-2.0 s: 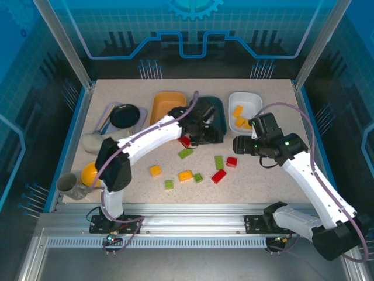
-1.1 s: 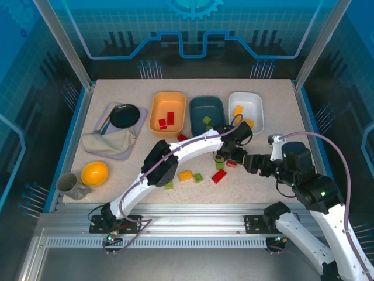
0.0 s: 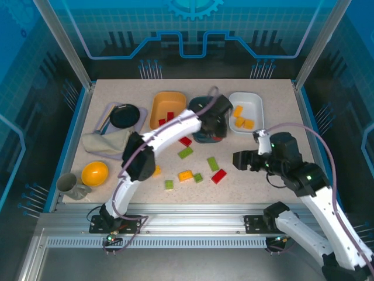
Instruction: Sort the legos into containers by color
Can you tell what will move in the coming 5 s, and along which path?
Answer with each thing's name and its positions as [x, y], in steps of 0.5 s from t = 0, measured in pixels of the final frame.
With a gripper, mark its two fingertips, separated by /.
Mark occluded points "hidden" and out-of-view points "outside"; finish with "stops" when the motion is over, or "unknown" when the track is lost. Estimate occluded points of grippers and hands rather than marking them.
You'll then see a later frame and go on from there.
small red lego brick: [217, 136] [191, 121] [169, 109] [169, 109] [169, 109] [169, 109] [169, 109] [169, 109] [169, 109] hidden hidden
robot's left gripper: [212, 135]/[221, 135] [168, 110]/[175, 106] [166, 108]/[172, 105] [163, 110]/[173, 105] [148, 104]/[162, 95] [117, 147]/[132, 135] [106, 166]/[121, 153] [106, 170]/[121, 157] [143, 155]/[156, 145] [189, 125]/[203, 119] [214, 104]/[226, 98]
robot's right gripper: [234, 156]/[249, 154] [199, 139]/[213, 135] [189, 120]/[203, 118] [190, 124]/[204, 122] [172, 153]/[184, 142] [153, 173]/[166, 162] [149, 174]/[164, 165] [154, 173]/[162, 169] [181, 139]/[190, 137] [239, 109]/[247, 112] [247, 107]/[253, 112]

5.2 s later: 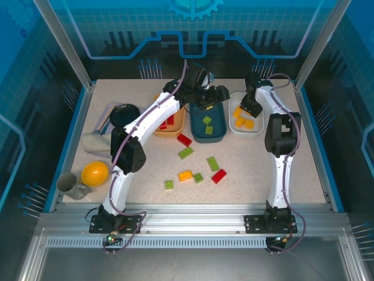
long green lego brick: [185, 153] [185, 153] [185, 153] [185, 153] [185, 153] [186, 154] [187, 156] hidden [209, 114] hidden hidden
robot's left gripper: [215, 105]/[228, 99] [210, 110]/[223, 105] [187, 127]/[201, 122] [175, 147]/[189, 148] [175, 151]/[188, 155] [181, 154]/[188, 157] [184, 153]/[188, 155] [203, 117]/[207, 118] [208, 114]/[212, 113] [192, 116]/[203, 111] [150, 145]/[164, 136]
robot's right gripper: [246, 111]/[252, 115] [242, 107]/[253, 115] [219, 98]/[234, 100] [211, 158]/[224, 152] [208, 164]/[219, 158] [208, 164]/[219, 159] [210, 161]/[222, 156] [226, 126]/[240, 129] [229, 118]/[241, 123] [205, 140]/[217, 137] [180, 152]/[190, 143]

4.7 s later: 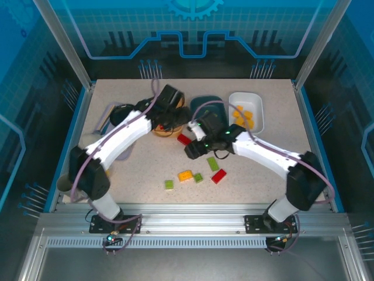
long red lego brick: [184, 140] [184, 140] [184, 140] [185, 142] [189, 146] [177, 130] [171, 122] [172, 125] [173, 125] hidden hidden
robot's left gripper: [175, 125]/[188, 119] [146, 153]/[159, 143] [145, 153]/[158, 144] [144, 154]/[158, 145] [144, 148]/[158, 140] [144, 127]/[159, 120] [140, 133]/[155, 126] [139, 136]/[154, 129] [150, 135]/[165, 128] [174, 143]/[188, 140] [173, 149]/[187, 147]
robot's right gripper: [189, 151]/[200, 144] [177, 148]/[187, 139] [178, 146]/[188, 137] [181, 145]/[186, 140] [186, 147]/[191, 143] [168, 121]/[173, 119] [170, 123]/[176, 123] [168, 120]/[178, 122] [183, 112]/[194, 112] [226, 149]/[238, 146] [207, 164]/[219, 156]

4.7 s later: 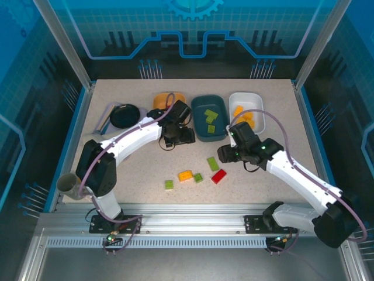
long yellow lego brick: [185, 176] [185, 176] [185, 176] [186, 174] [198, 158] [234, 117] [248, 102] [251, 108] [249, 109] hidden [251, 109]
robot's left gripper: [177, 143]/[190, 141] [164, 153]/[179, 149] [143, 162]/[155, 152] [141, 162]/[153, 152] [144, 160]/[156, 150] [179, 140]/[192, 134] [191, 134]/[204, 129] [191, 134]/[204, 129] [190, 135]/[203, 130] [187, 141]/[200, 137] [185, 153]/[199, 150]
robot's right gripper: [222, 153]/[234, 150] [195, 175]/[205, 161] [183, 181]/[188, 165] [183, 175]/[185, 166] [187, 163]/[190, 159] [233, 110]/[238, 110] [245, 98]/[251, 99] [251, 106]/[256, 105] [244, 108]/[253, 105] [228, 105]/[240, 101] [218, 140]/[230, 138]

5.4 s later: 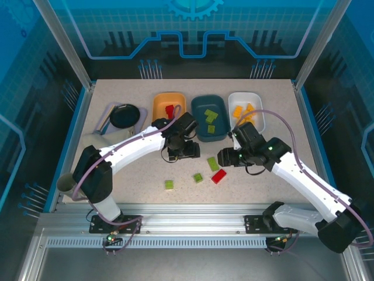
long red lego brick: [219, 176] [219, 176] [219, 176] [219, 176] [219, 177] hidden hidden [178, 113] [181, 115] stops
robot's left gripper: [180, 158]/[195, 157] [183, 165]/[199, 166] [208, 167]/[222, 169] [208, 175]/[222, 182] [214, 178]/[221, 183] [210, 168]/[216, 171] [180, 125]/[186, 123] [179, 115]/[184, 112] [176, 118]/[187, 112] [169, 125]/[182, 117] [164, 162]/[178, 155]
robot's right gripper: [221, 159]/[233, 159] [228, 174]/[240, 173] [238, 169]/[252, 170] [248, 163]/[263, 165] [248, 163]/[262, 165] [246, 160]/[261, 162] [219, 147]/[231, 148] [203, 124]/[214, 126] [200, 118]/[211, 119] [208, 143]/[222, 138] [208, 170]/[219, 163]

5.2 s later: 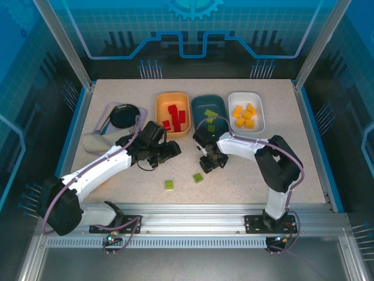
small green lego brick: [198, 177] [198, 177] [198, 177] [198, 177] [198, 177] [198, 177] [198, 176] [203, 160] [217, 123] [218, 121] [218, 119]
robot's left gripper: [164, 161]/[178, 153] [166, 161]/[180, 154] [168, 146]/[182, 140] [166, 148]/[180, 142] [163, 154]/[178, 148] [183, 175]/[199, 171] [192, 183]/[203, 179] [201, 165]/[207, 162] [217, 122]/[223, 119] [213, 125]/[223, 118] [187, 119]/[199, 110]
robot's right gripper: [208, 169]/[217, 164] [210, 165]/[215, 162] [209, 120]/[214, 120] [199, 124]/[208, 124] [205, 120]/[215, 119] [213, 157]/[223, 152] [222, 169]/[232, 163] [225, 164]/[237, 159] [232, 135]/[243, 137] [231, 125]/[242, 128] [203, 148]/[214, 142]

